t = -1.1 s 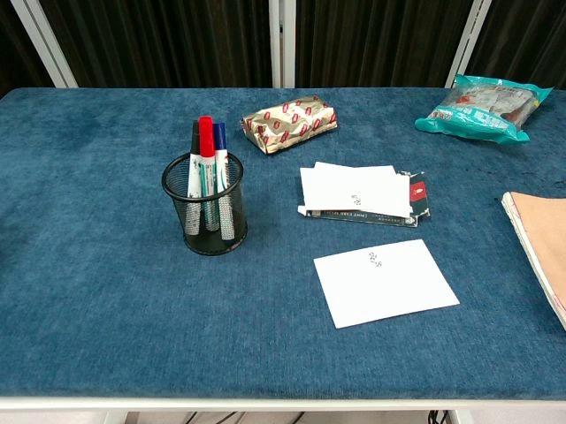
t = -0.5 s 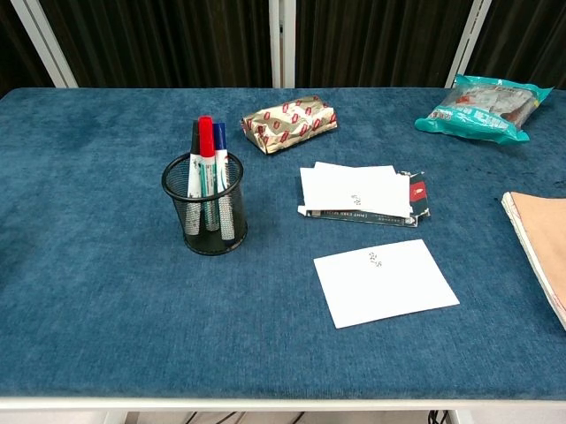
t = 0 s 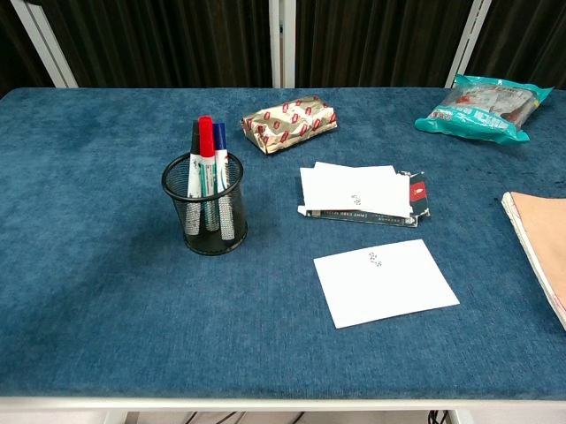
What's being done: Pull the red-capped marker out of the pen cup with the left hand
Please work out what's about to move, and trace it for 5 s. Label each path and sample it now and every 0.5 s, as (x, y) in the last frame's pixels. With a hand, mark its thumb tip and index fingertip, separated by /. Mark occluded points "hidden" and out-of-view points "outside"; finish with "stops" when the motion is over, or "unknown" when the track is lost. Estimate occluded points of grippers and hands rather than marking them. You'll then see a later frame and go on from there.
red-capped marker: (209, 173) (209, 173) (209, 173) (207, 173) (203, 174) (201, 174) (201, 174) (203, 168) (191, 131) (117, 56) (72, 140)
left robot hand: outside (134, 140)/(206, 57) (199, 143)/(245, 98) (197, 142)/(220, 121) (198, 138)/(212, 124) (193, 138)/(204, 125) (189, 138)/(198, 127) (191, 132)/(200, 121) (195, 119)/(203, 109) outside (44, 99)/(65, 89)

